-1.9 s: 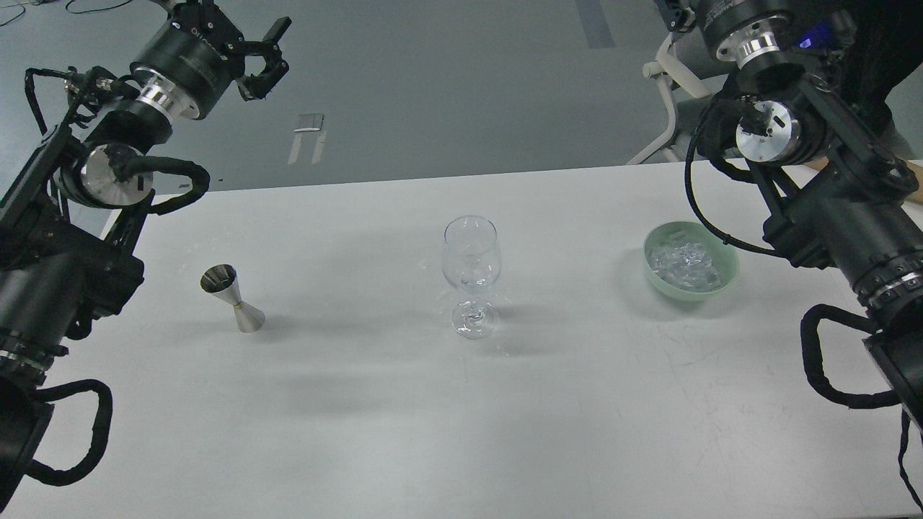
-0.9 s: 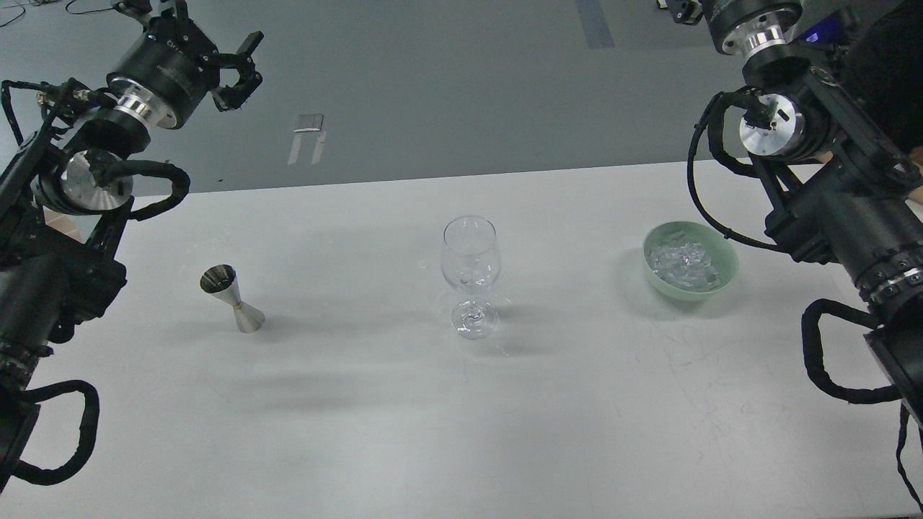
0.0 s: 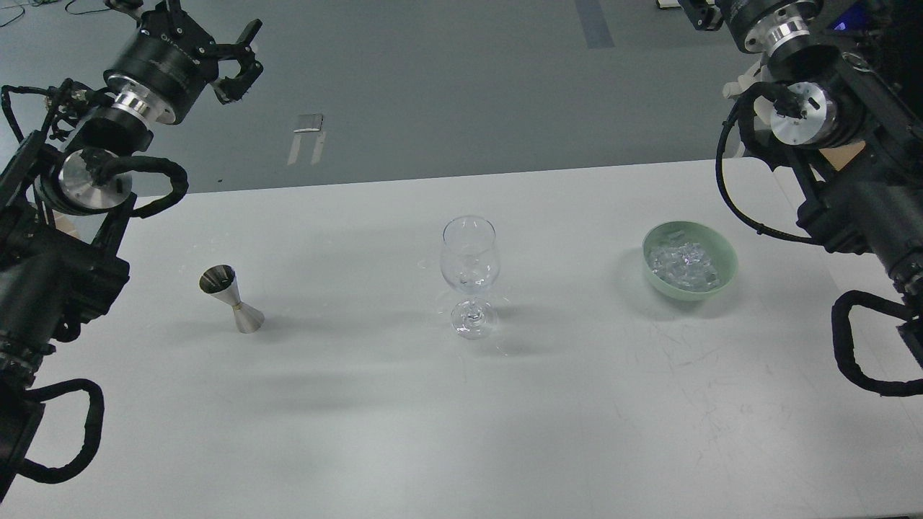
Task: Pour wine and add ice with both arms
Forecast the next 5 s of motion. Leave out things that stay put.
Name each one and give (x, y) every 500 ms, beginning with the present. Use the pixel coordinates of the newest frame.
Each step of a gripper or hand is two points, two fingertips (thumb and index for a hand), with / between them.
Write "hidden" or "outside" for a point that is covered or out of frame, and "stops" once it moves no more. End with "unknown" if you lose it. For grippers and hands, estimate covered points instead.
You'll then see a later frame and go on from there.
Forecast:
hand on the left: (258, 22)/(177, 0) (257, 16)/(173, 0) (254, 11)/(165, 0) (208, 53)/(117, 4) (138, 184)/(43, 162) (169, 264)/(82, 251) (215, 330)/(139, 320) (235, 327)/(165, 318) (252, 321)/(185, 311) (260, 304)/(193, 295) (264, 294)/(205, 290)
hand on the right: (678, 0)/(724, 0) (662, 0)/(709, 0) (653, 2)/(700, 0) (648, 3)/(695, 0) (645, 4)/(691, 0) (643, 4)/(691, 0) stops
robot's left gripper: outside/(251, 16) outside/(247, 6) outside/(246, 4) outside/(196, 42) (29, 180)/(121, 197) (82, 296)/(161, 296) (139, 322)/(210, 331) (173, 321)/(239, 329) (186, 315)/(250, 322) (197, 293)/(257, 301) (216, 285)/(257, 291)

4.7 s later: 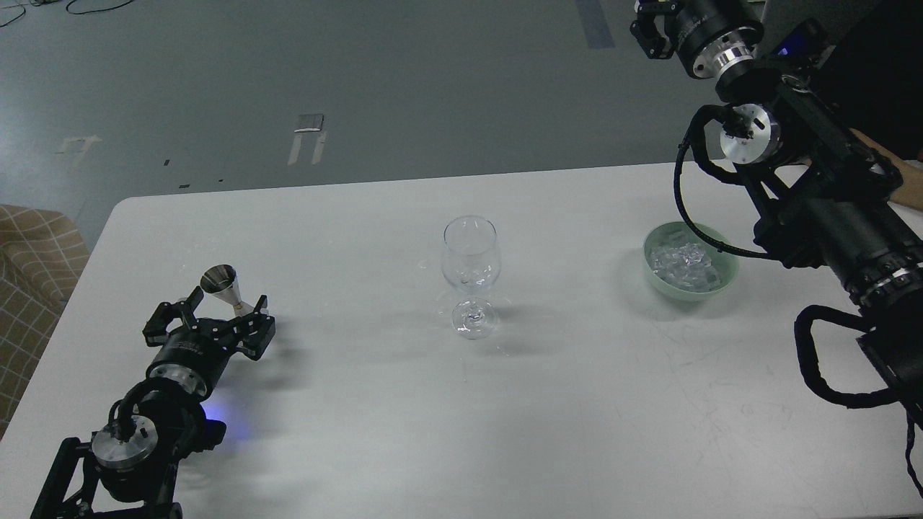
steel jigger: (234, 298) (235, 298) (237, 297) (239, 294) (243, 274) (246, 233) (284, 225) (322, 217) (358, 222) (379, 223) (399, 225)
hand on the left: (264, 297)/(200, 288) (264, 292)/(208, 290) (264, 288)/(216, 293) (263, 283)/(225, 293) (261, 269)/(233, 280) (265, 227)/(238, 239) (301, 228)/(274, 229) (338, 230)/(310, 220) (372, 239)/(345, 222) (388, 239)/(364, 221) (403, 238)/(382, 219)
hand on the right: (637, 3)/(688, 0) (638, 3)/(688, 0) (639, 3)/(689, 0) (638, 3)/(689, 0) (638, 2)/(689, 0) (647, 0)/(702, 0) (676, 21)/(734, 1) (704, 43)/(765, 2) (719, 56)/(783, 3) (715, 53)/(779, 1) (712, 50)/(775, 0)
robot's left gripper: (206, 288)/(258, 295) (223, 285)/(263, 292) (234, 281)/(259, 285) (252, 280)/(253, 280) (250, 270)/(250, 270) (259, 220)/(259, 220) (296, 181)/(296, 181) (336, 191)/(336, 191) (383, 221)/(383, 221) (403, 224)/(403, 224) (412, 219)/(412, 219)
robot's right gripper: outside outside outside outside outside outside/(658, 1) outside/(714, 34) outside/(726, 51) outside/(723, 53) outside/(717, 51) outside/(715, 48)

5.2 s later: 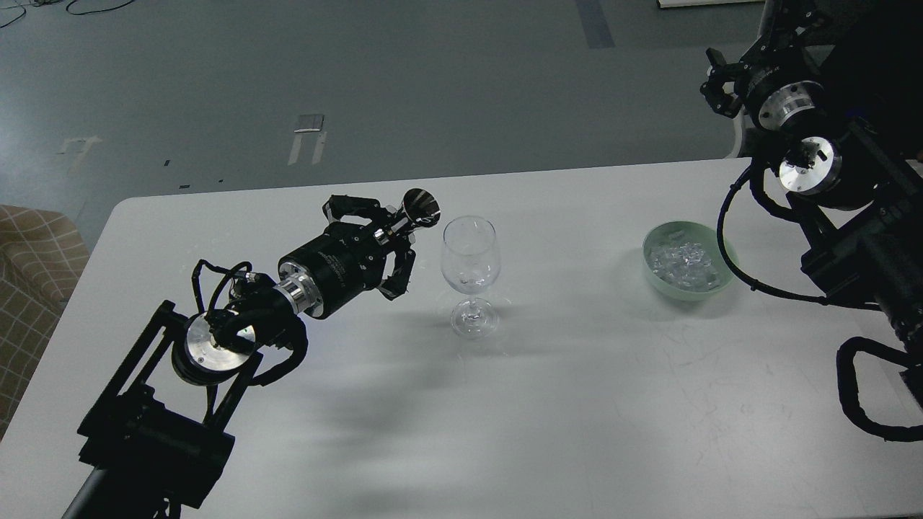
steel jigger: (405, 221) (411, 216) (418, 212) (421, 207) (425, 206) (426, 202) (424, 198) (423, 193) (421, 190) (421, 188) (420, 181)
hand on the left: (408, 232)/(388, 215) (413, 229)/(394, 209) (418, 226)/(400, 204) (420, 221)/(404, 198) (422, 220)/(407, 195) (420, 216)/(408, 190) (416, 212)/(410, 184) (414, 208)/(412, 178) (408, 203)/(412, 171) (405, 200)/(413, 165) (403, 192)/(414, 154)
robot's left gripper: (415, 212)/(415, 212) (420, 201)/(420, 201) (427, 202)/(427, 202) (427, 192)/(427, 192) (433, 196)/(433, 196) (427, 191)/(427, 191) (425, 184)/(425, 184) (423, 178)/(423, 178) (419, 173)/(419, 173) (419, 167)/(419, 167) (415, 153)/(415, 153)

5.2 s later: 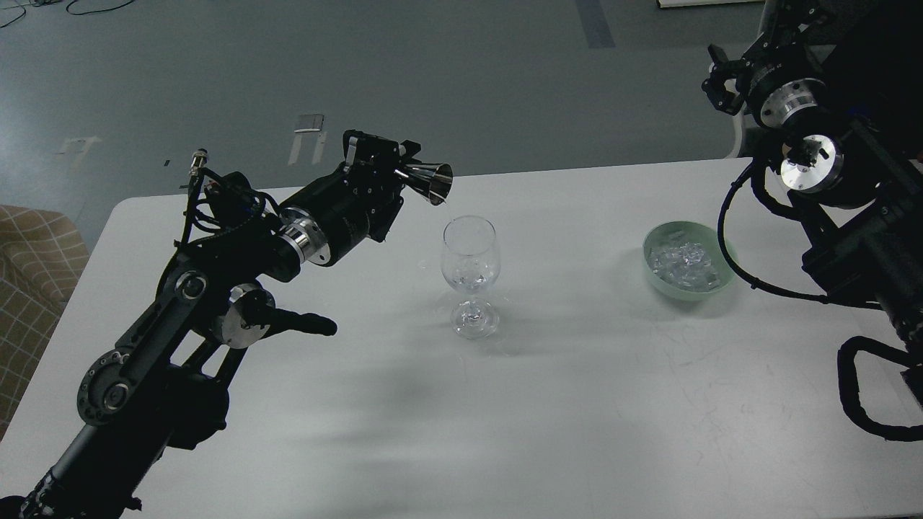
steel jigger: (420, 177) (425, 186) (418, 193) (353, 118) (276, 184) (253, 243) (248, 281) (251, 288) (256, 291) stops
hand on the left: (401, 187)/(414, 148) (405, 190)/(423, 154) (400, 195)/(420, 161) (355, 133)/(333, 107) (295, 191)/(266, 196) (270, 241)/(239, 251) (270, 264)/(225, 266) (270, 268)/(230, 257) (275, 271)/(232, 257) (277, 268)/(223, 248) (273, 259)/(205, 232)
robot's left gripper: (415, 150)/(415, 150) (422, 157)/(422, 157) (418, 163)/(418, 163) (361, 104)/(361, 104) (284, 189)/(284, 189) (256, 241)/(260, 242) (233, 253)/(266, 263) (231, 257)/(266, 267) (232, 258)/(270, 269) (222, 257)/(282, 278) (206, 234)/(269, 259)

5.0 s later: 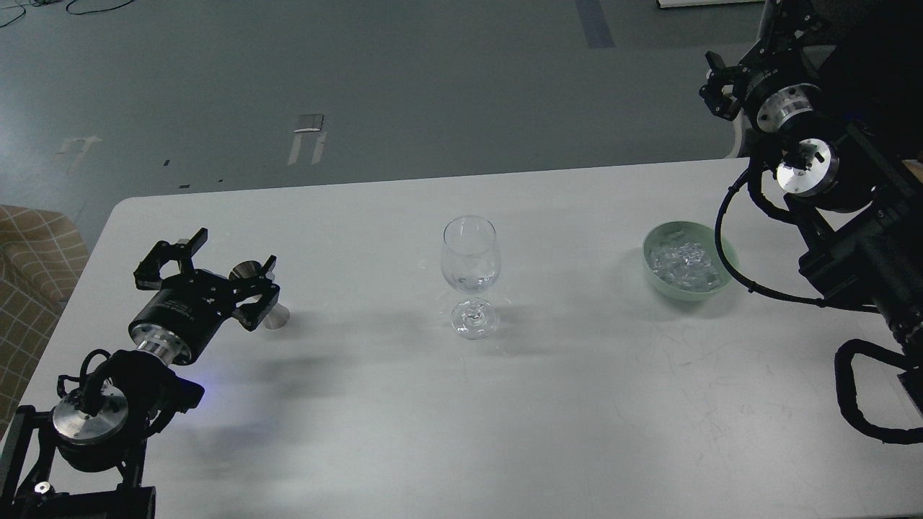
hand on the left: (273, 258)/(203, 231) (222, 202)/(163, 158) (170, 147)/(122, 84) (141, 105)/(103, 32) (172, 106)/(137, 34) (202, 107)/(167, 36) (211, 107)/(176, 37) stops
hand on the right: (710, 55)/(772, 1) (716, 56)/(768, 1) (723, 57)/(764, 0) (736, 64)/(748, 7) (754, 115)/(724, 85) (767, 179)/(713, 191) (745, 215)/(692, 232) (723, 231)/(683, 245) (717, 236)/(681, 250) (713, 242)/(680, 254) (707, 245)/(676, 257)
robot's left gripper: (203, 230)/(267, 256) (109, 129)/(188, 168) (26, 8)/(103, 75) (98, 29)/(136, 98) (133, 30)/(170, 97) (161, 32)/(196, 98) (168, 33)/(203, 100) (170, 33)/(204, 99) stops
robot's right gripper: outside/(715, 53) outside/(715, 41) outside/(722, 33) (742, 4)/(741, 64) (719, 104)/(771, 105) (712, 206)/(767, 191) (694, 237)/(736, 224) (681, 253)/(715, 241) (680, 256)/(713, 244) (680, 260)/(711, 249) (672, 263)/(699, 253)

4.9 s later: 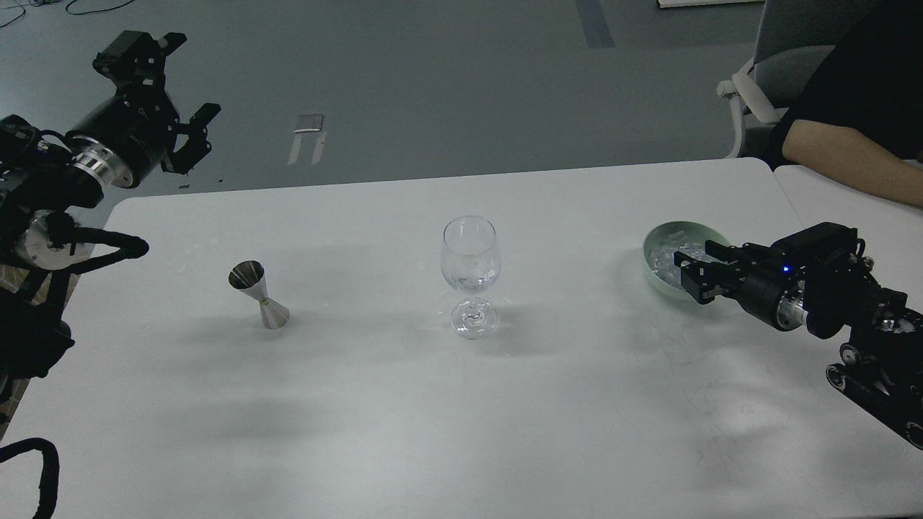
clear ice cube: (688, 257) (688, 257) (688, 257) (688, 257) (690, 250) (677, 228) (634, 177) (559, 158) (484, 197) (473, 210) (472, 215)
hand on the right: (708, 245)/(676, 257) (702, 245)/(674, 256) (702, 244)/(675, 255) (701, 247)/(678, 257) (701, 246)/(683, 253) (689, 225)/(673, 234) (646, 171)/(630, 185) (571, 149)/(555, 167) (494, 188)/(478, 207) (483, 200)/(468, 219) (480, 205)/(466, 223)
robot's right gripper: (674, 263)/(701, 252) (673, 264)/(698, 255) (675, 260)/(697, 252) (677, 263)/(698, 255) (688, 260)/(694, 258) (690, 228)/(695, 226) (655, 169)/(660, 166) (545, 174)/(549, 169) (475, 217)/(479, 211) (472, 227)/(477, 219) (470, 231)/(477, 221)

